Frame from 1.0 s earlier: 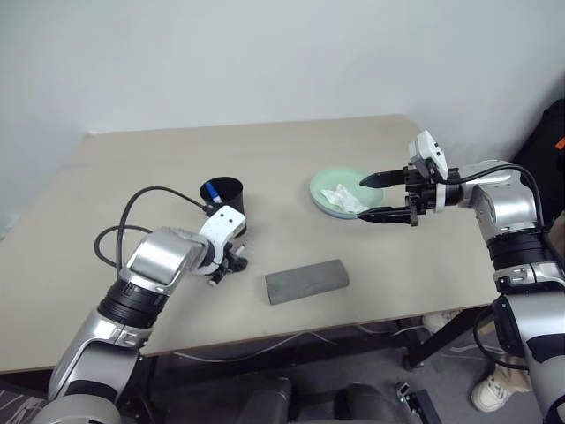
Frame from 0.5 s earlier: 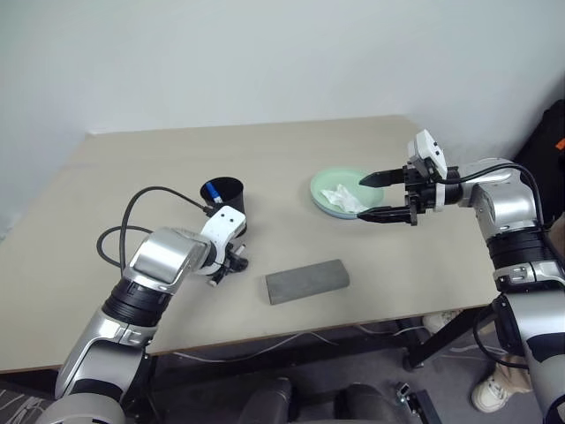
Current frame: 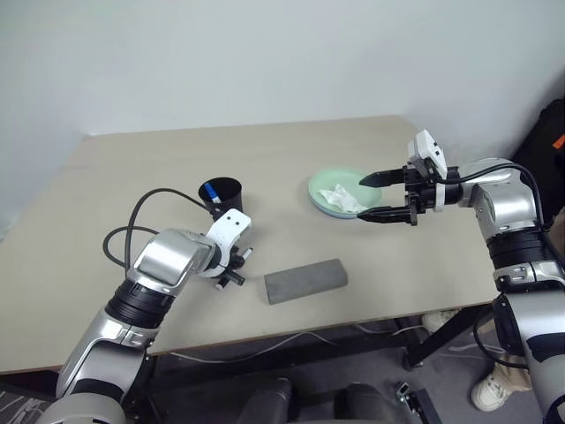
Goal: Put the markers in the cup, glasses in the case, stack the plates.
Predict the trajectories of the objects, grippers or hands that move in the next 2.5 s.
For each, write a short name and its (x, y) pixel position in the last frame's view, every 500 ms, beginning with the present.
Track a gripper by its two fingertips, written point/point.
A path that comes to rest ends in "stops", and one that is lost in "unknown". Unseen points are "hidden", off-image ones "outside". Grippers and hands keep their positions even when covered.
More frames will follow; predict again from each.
white marker with black cap: (234, 269) (252, 255) (238, 197) (224, 140) (220, 150) (220, 173)
left gripper: (237, 258)/(242, 263) (255, 246)/(261, 251) (237, 189)/(245, 191) (220, 132)/(228, 132) (213, 138)/(223, 138) (211, 156)/(223, 157)
right gripper: (358, 183)/(357, 216) (358, 183)/(357, 216) (363, 169)/(360, 202) (367, 156)/(363, 189) stops

